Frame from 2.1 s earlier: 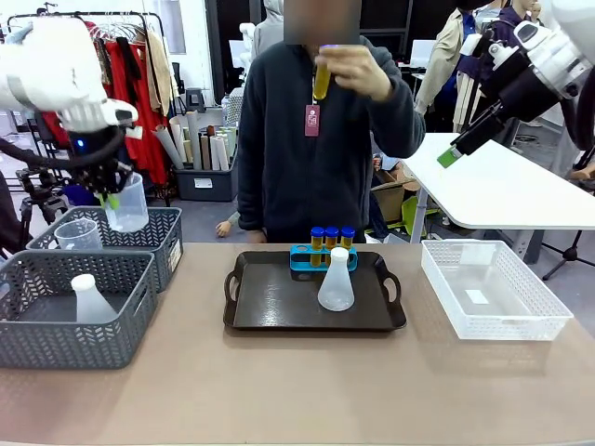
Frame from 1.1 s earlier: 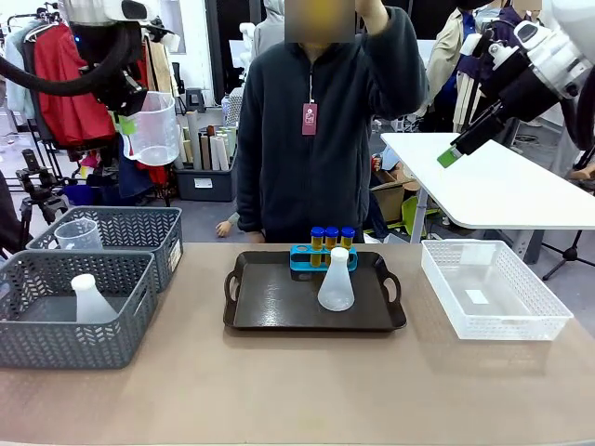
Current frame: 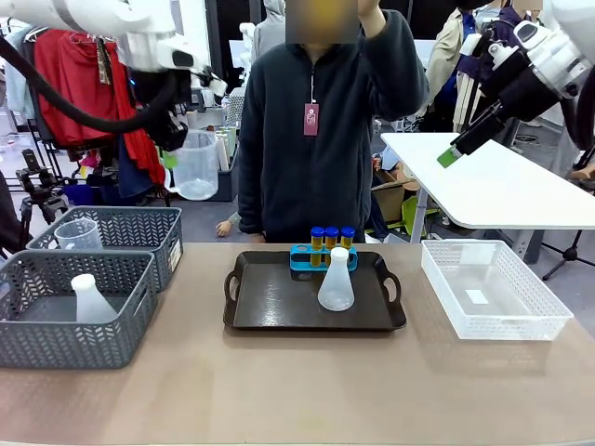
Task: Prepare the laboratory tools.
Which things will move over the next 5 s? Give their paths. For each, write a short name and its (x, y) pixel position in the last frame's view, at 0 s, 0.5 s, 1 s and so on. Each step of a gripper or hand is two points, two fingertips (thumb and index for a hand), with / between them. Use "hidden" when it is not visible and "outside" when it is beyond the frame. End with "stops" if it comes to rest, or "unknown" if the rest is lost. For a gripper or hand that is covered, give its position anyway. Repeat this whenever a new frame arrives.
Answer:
clear plastic measuring cup with handle: (193, 165) (221, 193) (241, 211) (239, 209) (226, 193) (218, 183) (233, 198) (253, 223) (269, 248) (283, 271) (284, 282)
blue-capped test tube of yellow liquid: hidden (320, 56) (307, 161) (301, 222) (302, 242) (302, 247) stops
hand on the right: outside (327, 43)/(317, 33) (312, 147)/(303, 145) (306, 206)/(298, 211) (299, 220)/(303, 228) (333, 213)/(342, 222) (363, 225)/(370, 231) outside outside outside outside
robot's left gripper: (172, 168)/(168, 165) (198, 195)/(196, 192) (223, 219)/(221, 217) (219, 211)/(217, 208) (201, 193)/(199, 191) (196, 185)/(193, 182) (204, 196)/(203, 193) (239, 226)/(237, 223) (252, 253)/(252, 250) (262, 268)/(261, 265) (260, 278)/(260, 270)

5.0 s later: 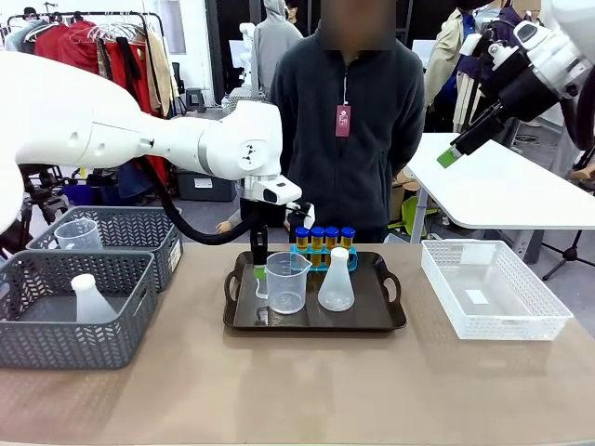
robot's left gripper: (260, 278)/(260, 270) (258, 267)/(259, 249) (250, 245)/(250, 225) (250, 244)/(250, 223) (251, 244)/(251, 224) (254, 235)/(254, 215) (239, 190)/(239, 172) (224, 164)/(226, 147) (213, 150)/(215, 132) stops

